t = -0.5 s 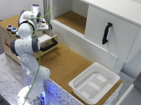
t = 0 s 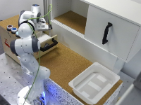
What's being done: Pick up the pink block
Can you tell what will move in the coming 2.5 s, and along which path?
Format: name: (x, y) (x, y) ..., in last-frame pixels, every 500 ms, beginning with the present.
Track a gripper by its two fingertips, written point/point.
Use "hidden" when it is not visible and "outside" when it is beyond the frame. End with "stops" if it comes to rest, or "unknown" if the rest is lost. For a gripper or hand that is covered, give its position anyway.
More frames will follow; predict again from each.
gripper: (42, 34)/(34, 34) (42, 31)/(34, 33) (38, 30)/(31, 33) (37, 32)/(30, 35) (38, 35)/(31, 38) (38, 37)/(31, 39)

